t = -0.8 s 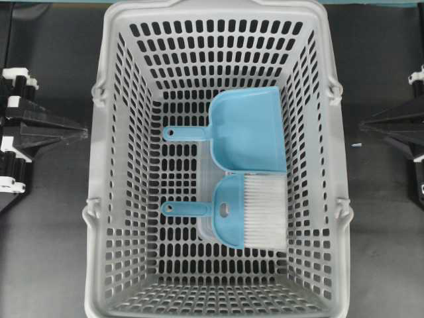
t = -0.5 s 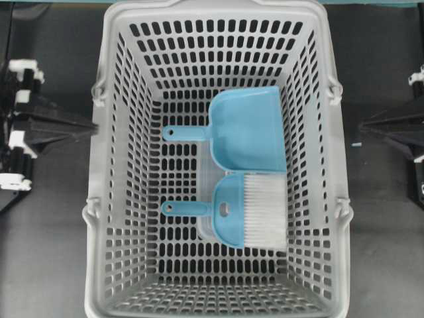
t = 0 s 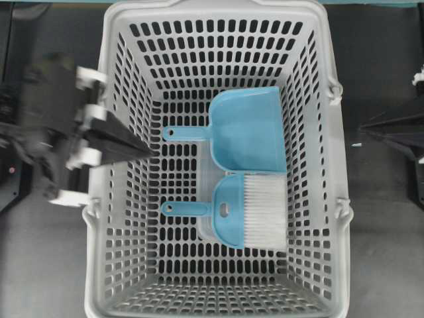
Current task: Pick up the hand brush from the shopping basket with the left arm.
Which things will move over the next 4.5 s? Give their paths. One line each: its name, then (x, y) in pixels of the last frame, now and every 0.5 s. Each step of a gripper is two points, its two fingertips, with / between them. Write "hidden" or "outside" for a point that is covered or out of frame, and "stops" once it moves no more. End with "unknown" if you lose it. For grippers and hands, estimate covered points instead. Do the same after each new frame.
blue hand brush: (233, 211) (233, 211) (233, 211) (233, 211) (234, 212) (235, 209) (242, 175) (244, 167) (245, 176) (253, 197)
robot's left gripper: (155, 154)/(154, 160) (186, 172)/(184, 194) (194, 186)/(191, 235) (192, 193)/(189, 238) (191, 202)/(190, 231) (190, 207)/(189, 222) (190, 172)/(190, 192) (187, 170)/(186, 189) (189, 172)/(188, 192) (196, 191)/(195, 210)
robot's right gripper: (374, 142)/(373, 128) (377, 163)/(373, 105) stops

